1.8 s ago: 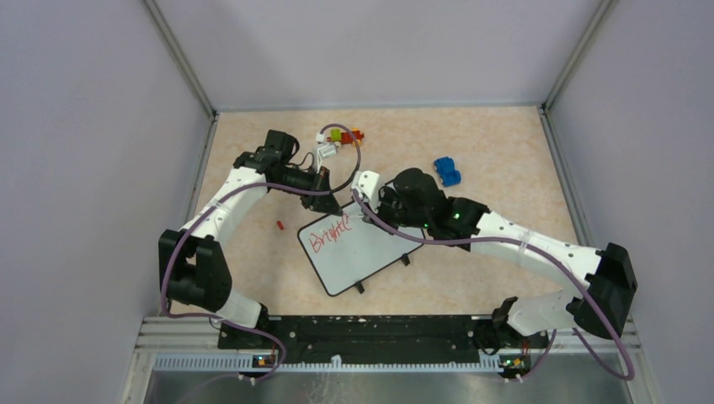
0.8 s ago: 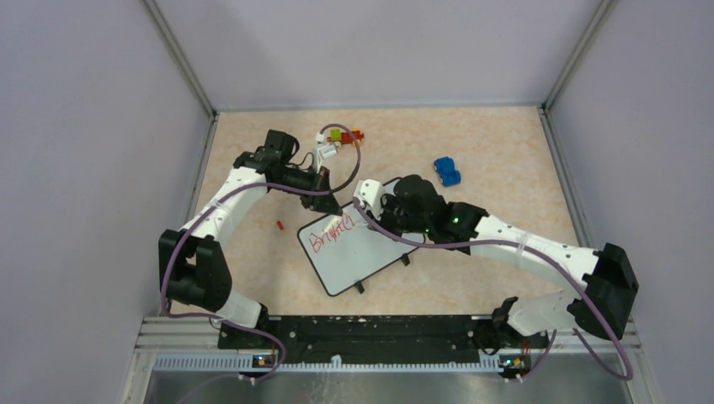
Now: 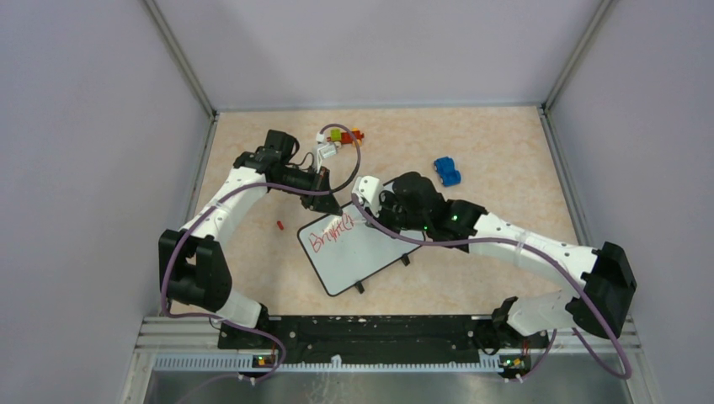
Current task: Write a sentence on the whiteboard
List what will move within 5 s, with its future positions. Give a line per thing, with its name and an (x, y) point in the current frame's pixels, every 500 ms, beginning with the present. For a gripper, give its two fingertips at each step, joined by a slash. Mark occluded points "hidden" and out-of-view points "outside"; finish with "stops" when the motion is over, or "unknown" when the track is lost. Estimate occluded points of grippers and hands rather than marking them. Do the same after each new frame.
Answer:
red marker pen: (376, 222) (377, 216) (379, 216) (386, 217) (387, 217) (385, 216) (386, 212) (388, 207) (387, 206) (391, 213) (394, 214)
robot's right gripper: (368, 220)/(368, 218) (369, 216)/(369, 214) (369, 215)/(370, 214) (377, 214)/(378, 212) (379, 216)/(380, 214) (376, 218)/(377, 216) (383, 209)/(384, 207) (380, 206)/(381, 204) (378, 206)/(379, 204) (383, 217)/(383, 216) (386, 214)/(386, 212)

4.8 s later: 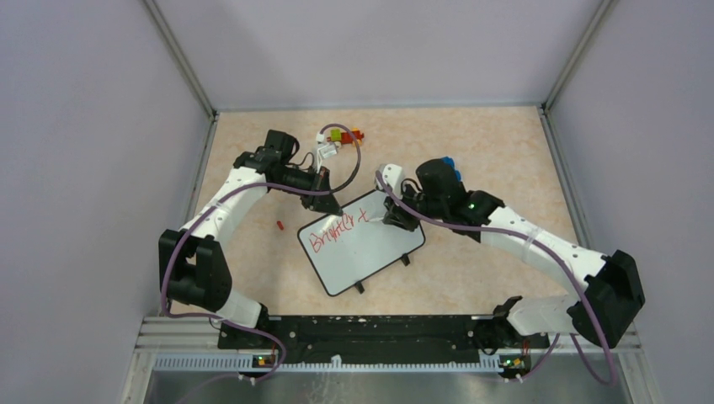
red marker pen: (394, 219) (394, 207) (393, 205) (397, 217) (396, 210) (395, 205) (400, 211) stops
robot's right gripper: (385, 218)/(385, 216) (384, 203)/(385, 201) (385, 203)/(385, 201) (388, 217)/(389, 215) (386, 208)/(387, 206) (387, 204)/(388, 203) (391, 212)/(392, 210) (396, 213)/(397, 211) (396, 203)/(397, 202) (393, 203)/(394, 202) (394, 212)/(394, 210)

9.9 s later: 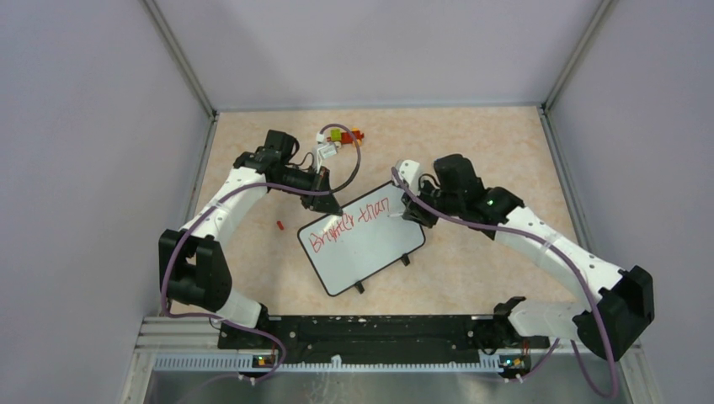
red marker pen: (414, 213) (395, 238) (366, 259) (357, 261) (351, 263) (349, 264) (348, 264) (350, 264) (351, 260) (353, 258) (354, 265)
robot's right gripper: (404, 214)/(404, 213) (386, 239)/(387, 238) (355, 261)/(355, 259) (341, 260)/(342, 257) (339, 263)/(340, 261) (340, 263)/(340, 261) (340, 263)/(340, 261) (344, 262)/(344, 260) (344, 258)/(344, 256) (344, 255)/(344, 253) (347, 265)/(348, 263)

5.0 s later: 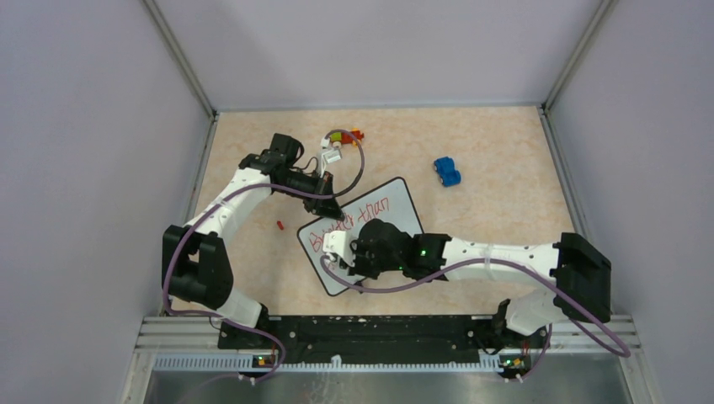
red marker pen: (354, 266) (350, 270) (354, 264) (351, 265) (349, 269) (355, 264) (358, 255) stops

